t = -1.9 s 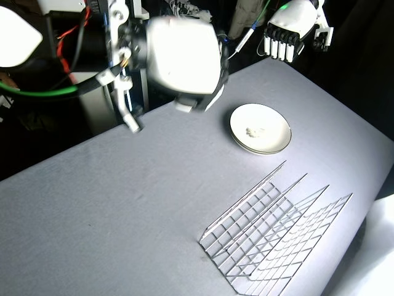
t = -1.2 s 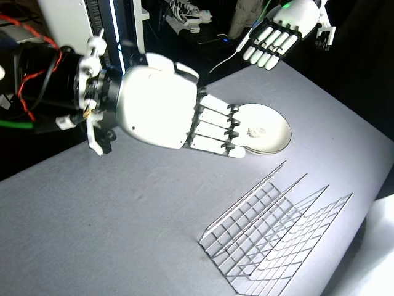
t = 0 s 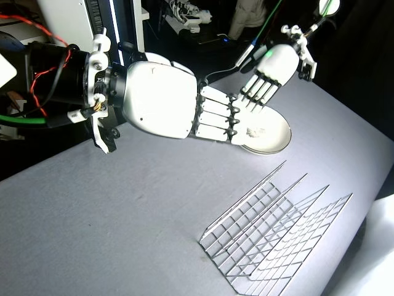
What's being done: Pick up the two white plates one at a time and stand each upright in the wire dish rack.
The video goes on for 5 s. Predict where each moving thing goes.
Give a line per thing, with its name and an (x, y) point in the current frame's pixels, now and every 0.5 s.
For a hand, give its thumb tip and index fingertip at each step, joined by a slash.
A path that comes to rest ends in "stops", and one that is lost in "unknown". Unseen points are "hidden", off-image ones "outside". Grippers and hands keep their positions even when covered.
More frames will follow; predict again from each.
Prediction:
left robot hand: (197, 81)/(249, 109) (206, 92)/(254, 115) (209, 105)/(260, 120) (208, 105)/(259, 120) (207, 106)/(261, 119) (207, 107)/(263, 118) (201, 119)/(263, 120) (191, 138)/(260, 124) (198, 147)/(257, 128) (214, 154)/(259, 132) (216, 153)/(256, 132)
right robot hand: (242, 71)/(234, 109) (248, 80)/(241, 114) (253, 78)/(247, 115) (258, 80)/(252, 117) (256, 83)/(253, 120) (254, 86)/(254, 122) (249, 90)/(251, 124) (241, 94)/(247, 124) stops

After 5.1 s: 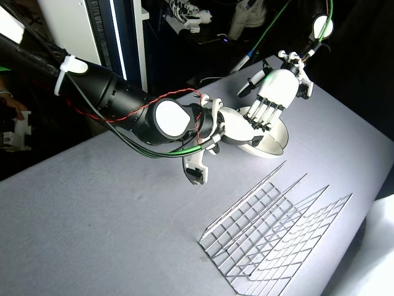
white plate: (256, 132) (257, 131) (257, 131) (256, 129) (256, 127) (256, 126) (262, 121) (275, 112) (291, 120) (302, 134) (309, 154)
left robot hand: (216, 153)/(255, 132) (223, 155)/(259, 130) (225, 155)/(259, 130) (241, 136)/(257, 127) (243, 133)/(257, 125) (246, 129)/(260, 122) (250, 118)/(271, 113) (262, 108)/(285, 104) (281, 111)/(304, 107) (294, 123)/(319, 119) (302, 140)/(329, 139)
right robot hand: (239, 96)/(244, 125) (239, 96)/(244, 125) (239, 96)/(245, 125) (241, 94)/(248, 124) (247, 91)/(256, 120) (265, 86)/(275, 118) (273, 80)/(284, 115) (283, 76)/(291, 114) (283, 77)/(292, 115) (282, 80)/(290, 116) (273, 82)/(281, 119)

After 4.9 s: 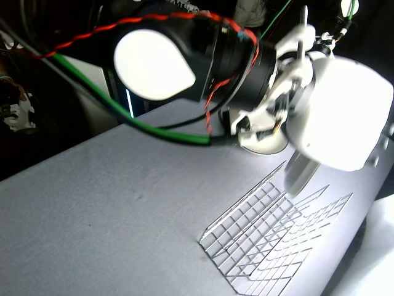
white plate: (310, 147) (306, 179) (289, 208) (272, 222) (262, 230) (263, 232) (263, 234) stops
white plate: (259, 131) (259, 131) (259, 131) (259, 131) (259, 131) (259, 131) (259, 131) (261, 130) (267, 128) (270, 127) (271, 127)
wire dish rack: (275, 233) (275, 233) (275, 233) (267, 227) (264, 224) (265, 225) (267, 226) stops
left robot hand: (303, 134)/(330, 132) (300, 163)/(326, 165) (283, 191)/(309, 195) (267, 204)/(291, 211) (260, 208)/(290, 215) (264, 197)/(313, 200) (268, 186)/(336, 185) (264, 167)/(340, 160) (245, 136)/(314, 121) (235, 121)/(296, 100) (236, 128)/(287, 108)
right robot hand: (275, 82)/(283, 118) (266, 83)/(274, 119) (259, 85)/(266, 118) (260, 88)/(267, 121) (261, 90)/(268, 123) (261, 90)/(268, 123) (261, 90)/(267, 123) (259, 90)/(266, 122) (256, 88)/(264, 122) stops

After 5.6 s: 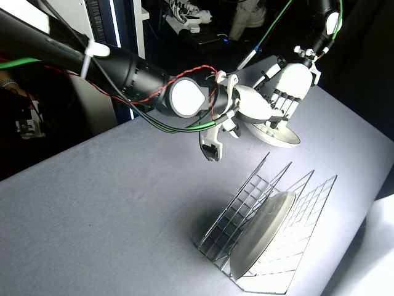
white plate: (272, 128) (272, 128) (272, 128) (272, 127) (271, 125) (268, 130) (270, 129) (267, 120) (273, 104) (291, 94) (309, 105)
left robot hand: (237, 136)/(276, 117) (237, 146)/(273, 125) (246, 143)/(277, 125) (252, 139)/(276, 124) (257, 133)/(273, 123) (257, 132)/(272, 126) (258, 128)/(276, 123) (257, 117)/(276, 111) (263, 97)/(284, 93) (283, 84)/(304, 82) (300, 92)/(324, 92)
right robot hand: (254, 88)/(263, 122) (254, 88)/(263, 122) (254, 88)/(263, 122) (254, 88)/(263, 122) (254, 88)/(263, 121) (260, 88)/(269, 123) (281, 90)/(299, 125) (289, 85)/(305, 127) (291, 85)/(306, 128) (290, 86)/(303, 128) (287, 88)/(299, 129)

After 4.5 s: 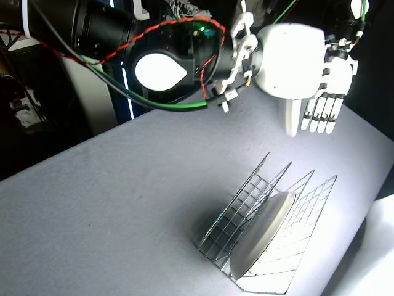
white plate: (263, 236) (263, 236) (263, 236) (263, 236) (263, 235) (262, 235) (262, 237) (262, 241) (263, 243) stops
white plate: (291, 94) (309, 105) (293, 118) (276, 132) (271, 147) (268, 162) (264, 173) (259, 178) stops
left robot hand: (283, 84)/(304, 82) (300, 92)/(324, 92) (284, 104)/(307, 107) (269, 117)/(290, 121) (263, 131)/(284, 136) (260, 147)/(281, 152) (256, 158)/(277, 163) (251, 163)/(273, 169) (252, 164)/(286, 169) (257, 146)/(313, 147) (253, 121)/(324, 103)
right robot hand: (290, 86)/(303, 128) (287, 88)/(299, 129) (284, 89)/(296, 129) (281, 90)/(293, 129) (279, 92)/(291, 129) (277, 93)/(290, 128) (274, 93)/(286, 127) (268, 89)/(280, 123) (262, 83)/(272, 118) (257, 79)/(266, 115) (252, 74)/(259, 111)

